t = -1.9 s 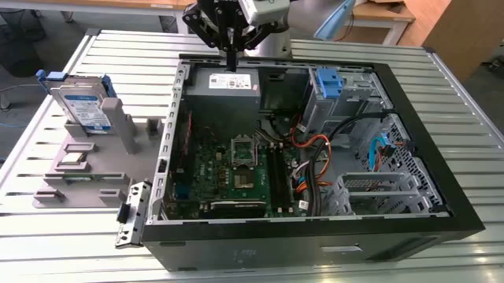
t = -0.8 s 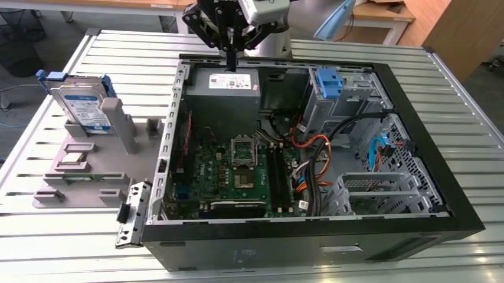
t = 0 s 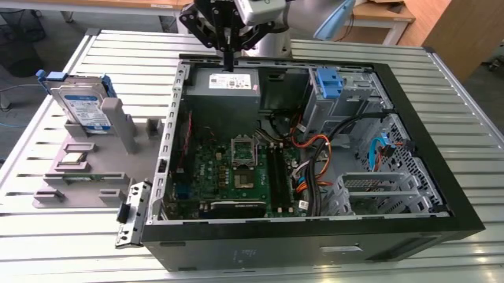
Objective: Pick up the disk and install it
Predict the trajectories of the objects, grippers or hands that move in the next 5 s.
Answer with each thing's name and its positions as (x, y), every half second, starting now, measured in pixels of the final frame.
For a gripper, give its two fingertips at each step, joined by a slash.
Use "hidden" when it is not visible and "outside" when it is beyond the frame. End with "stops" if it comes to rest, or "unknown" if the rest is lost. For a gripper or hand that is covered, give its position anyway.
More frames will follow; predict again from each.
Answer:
gripper: (230, 71)/(230, 71) (229, 71)/(229, 71) (229, 71)/(228, 71) (226, 72)/(226, 72) (224, 72)/(224, 72) (222, 72)/(222, 72) (221, 72)/(221, 72) (221, 72)/(221, 72) (220, 72)/(220, 72) (217, 72)/(217, 72) (213, 72)/(213, 72)

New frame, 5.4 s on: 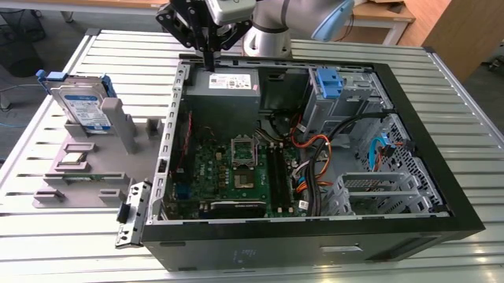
gripper: (211, 72)/(211, 72) (211, 72)/(211, 72) (211, 72)/(211, 72) (208, 72)/(208, 72) (205, 72)/(205, 72) (203, 72)/(203, 72) (200, 72)/(200, 72) (197, 72)/(197, 72) (195, 72)/(195, 72) (193, 72)/(193, 72) (191, 72)/(190, 72)

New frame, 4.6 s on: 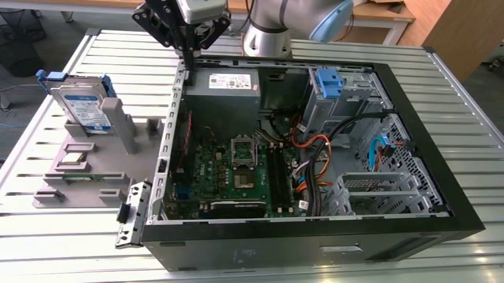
gripper: (193, 72)/(192, 72) (190, 72)/(190, 72) (186, 72)/(186, 72) (183, 72)/(183, 72) (179, 72)/(179, 72) (173, 72)/(173, 72) (171, 72)/(171, 72) (171, 72)/(171, 72) (169, 72)/(168, 72) stops

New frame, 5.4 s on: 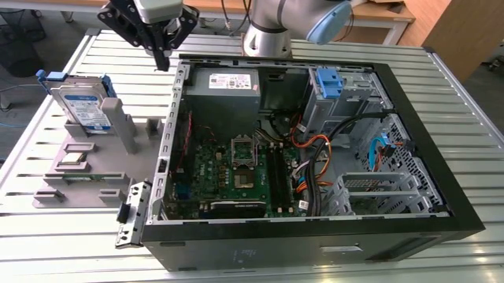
gripper: (166, 72)/(165, 72) (163, 72)/(163, 72) (160, 72)/(160, 72) (156, 72)/(156, 72) (153, 72)/(153, 72) (149, 72)/(149, 72) (143, 72)/(143, 72) (137, 73)/(137, 73) (129, 73)/(129, 73) (120, 73)/(120, 73) (110, 73)/(110, 73)

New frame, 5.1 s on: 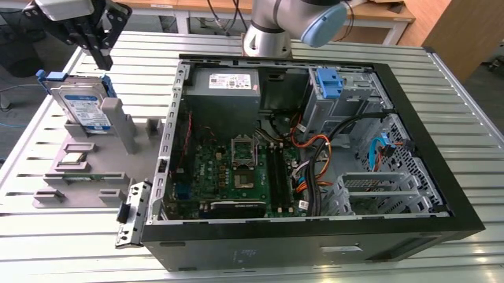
gripper: (108, 73)/(108, 73) (98, 73)/(98, 73) (89, 73)/(88, 73) (79, 73)/(79, 73) (70, 73)/(70, 73) (70, 73)/(69, 73) (70, 73)/(69, 73) (68, 73)/(68, 73) (64, 73)/(64, 73) (60, 74)/(60, 74) (59, 74)/(59, 74)

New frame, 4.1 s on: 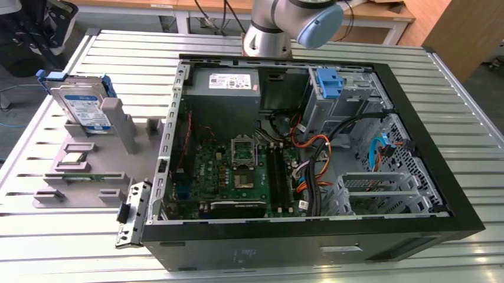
gripper: (63, 73)/(63, 73) (60, 74)/(60, 74) (59, 74)/(59, 74) (58, 74)/(58, 74) (58, 74)/(57, 74) (57, 74)/(56, 74) (55, 74)/(55, 74) (53, 74)/(53, 74) (50, 74)/(50, 74) stops

